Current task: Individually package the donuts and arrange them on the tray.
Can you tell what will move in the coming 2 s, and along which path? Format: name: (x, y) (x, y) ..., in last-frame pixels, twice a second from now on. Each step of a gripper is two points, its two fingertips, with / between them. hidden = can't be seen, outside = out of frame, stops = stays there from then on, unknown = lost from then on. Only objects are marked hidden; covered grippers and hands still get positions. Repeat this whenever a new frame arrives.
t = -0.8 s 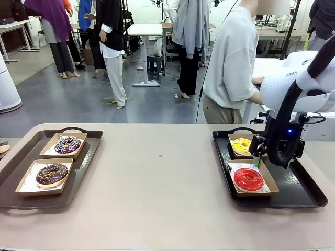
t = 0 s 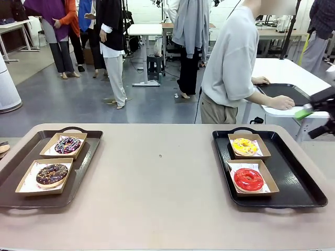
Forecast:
robot's right gripper: (308, 137)/(293, 119) outside outside stops

